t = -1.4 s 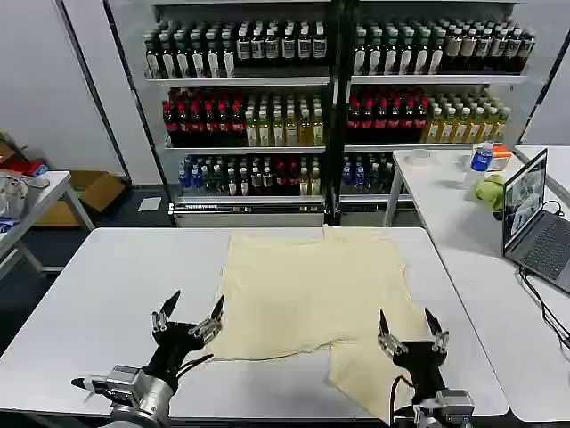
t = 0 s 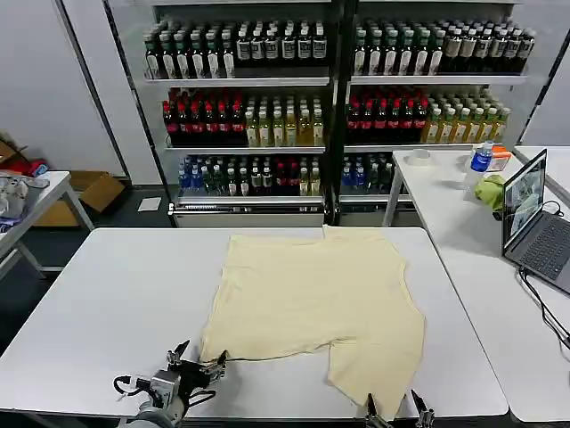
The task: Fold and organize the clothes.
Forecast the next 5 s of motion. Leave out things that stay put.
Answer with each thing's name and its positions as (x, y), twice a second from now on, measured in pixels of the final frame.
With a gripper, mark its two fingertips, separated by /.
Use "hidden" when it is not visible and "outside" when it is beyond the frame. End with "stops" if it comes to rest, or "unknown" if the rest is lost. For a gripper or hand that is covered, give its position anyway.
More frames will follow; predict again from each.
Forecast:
pale yellow T-shirt: (320, 306) (318, 307) (317, 308) (315, 309) (314, 308) (312, 300) (310, 293) stops
robot's left gripper: (203, 347)/(217, 350) (211, 354)/(211, 354) (211, 350)/(211, 350) (206, 347)/(206, 347) (203, 350)/(203, 350) (207, 338)/(208, 338) (210, 318)/(211, 318) (215, 308)/(215, 308) (204, 306)/(234, 312) (200, 314)/(229, 319) (202, 320)/(226, 324)
robot's right gripper: (377, 398)/(393, 396) (379, 402)/(379, 402) (387, 392)/(387, 392) (402, 382)/(402, 382) (411, 355)/(411, 355) (408, 318)/(408, 318) (397, 290)/(397, 290) (382, 274)/(382, 274) (357, 290)/(387, 281) (368, 295)/(399, 288) (388, 319)/(420, 314)

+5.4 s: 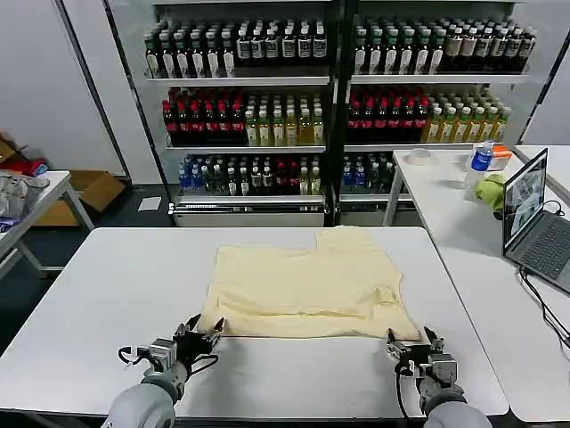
pale yellow T-shirt: (308, 289) (312, 292) (316, 303) (318, 317) (316, 334) (314, 338) stops
robot's left gripper: (211, 319)/(215, 320) (215, 323)/(216, 323) (215, 328)/(215, 328) (209, 350)/(209, 350) (196, 368)/(197, 368) (173, 360)/(207, 368) (172, 331)/(205, 337) (186, 303)/(216, 307) (205, 283)/(233, 287) (213, 283)/(239, 286) (226, 286)/(231, 287)
robot's right gripper: (402, 329)/(403, 329) (403, 334)/(403, 334) (407, 343)/(407, 343) (416, 366)/(416, 366) (399, 391)/(435, 385) (405, 373)/(443, 367) (405, 328)/(441, 323) (386, 287)/(418, 284) (374, 264)/(402, 262) (362, 259)/(388, 259) (366, 260)/(366, 260)

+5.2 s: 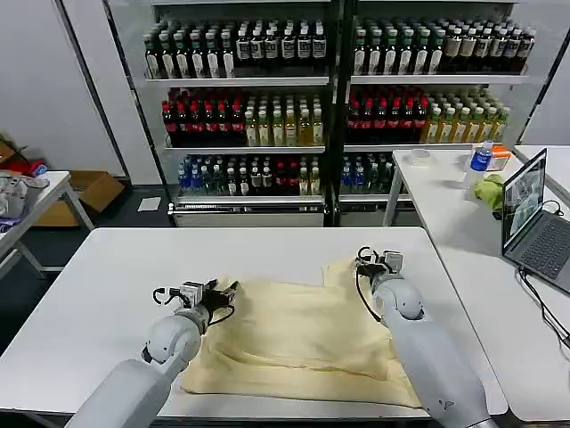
robot's left gripper: (226, 288)/(229, 289) (227, 288)/(229, 288) (223, 281)/(225, 281) (219, 277)/(221, 277) (220, 285)/(222, 285) (223, 286)/(226, 286) (224, 287)/(227, 288) (225, 287)/(227, 287) (223, 287)/(225, 288) (220, 286)/(222, 287) (214, 291)/(216, 291)
robot's right gripper: (365, 261)/(365, 261) (365, 259)/(365, 259) (369, 246)/(369, 246) (377, 242)/(377, 242) (372, 253)/(402, 253) (371, 246)/(398, 249) (359, 249)/(383, 253) (367, 253)/(367, 253) (369, 248)/(369, 248) (380, 238)/(380, 238) (388, 257)/(388, 257)

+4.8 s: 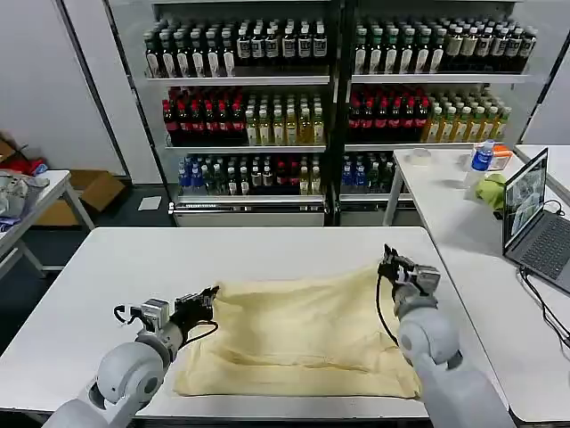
pale yellow T-shirt: (304, 336) (301, 345) (300, 352) (300, 356) (300, 358) (300, 358) (299, 358) (295, 357) (281, 353) (245, 346) (220, 340)
robot's left gripper: (217, 289)/(219, 290) (212, 298)/(213, 299) (209, 318)/(210, 318) (203, 337)/(204, 338) (184, 337)/(214, 344) (183, 344)/(215, 349) (201, 353)/(202, 353) (207, 352)/(207, 352) (183, 334)/(183, 334) (116, 301)/(117, 301) (147, 294)/(147, 294)
robot's right gripper: (385, 247)/(385, 247) (391, 275)/(391, 275) (394, 301)/(394, 301) (392, 316)/(392, 316) (370, 323)/(402, 324) (370, 323)/(402, 323) (369, 322)/(401, 323) (370, 318)/(403, 318) (370, 312)/(402, 312) stops

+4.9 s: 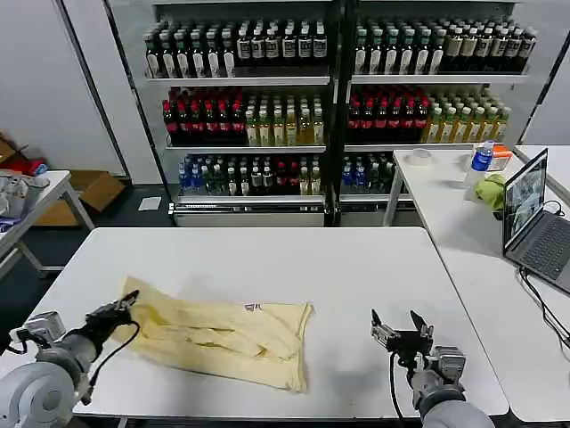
pale yellow T-shirt: (216, 340) (233, 341) (246, 342) (247, 343) (247, 343) (247, 343) (247, 343) (247, 343) (247, 343) (249, 343) (231, 338)
robot's left gripper: (134, 295)/(135, 294) (194, 297)/(194, 297) (228, 304)/(229, 304) (248, 318)/(271, 311) (266, 320)/(289, 313) (223, 316)/(247, 309) (187, 319)/(212, 312) (189, 328)/(212, 322) (208, 325)/(209, 324) (213, 326)/(213, 326) (200, 313)/(200, 313)

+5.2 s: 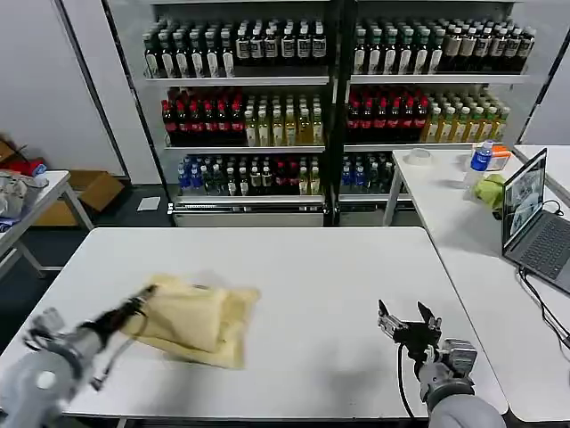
pale yellow T-shirt: (190, 320) (87, 282) (121, 302) (169, 313) (197, 313) (210, 316) stops
robot's left gripper: (166, 294)/(167, 294) (78, 245)/(79, 245) (145, 288)/(145, 288) (211, 310)/(211, 311) (233, 298)/(258, 317) (247, 293)/(277, 305) (190, 290)/(223, 291) (156, 294)/(189, 290) (151, 295)/(185, 290) stops
robot's right gripper: (378, 299)/(411, 300) (378, 298)/(411, 299) (383, 301)/(417, 303) (387, 301)/(421, 303) (383, 298)/(417, 300) (363, 294)/(395, 295) (307, 285)/(333, 291) (264, 283)/(287, 292) (253, 295)/(276, 304) (250, 298)/(266, 303) (254, 303)/(254, 303)

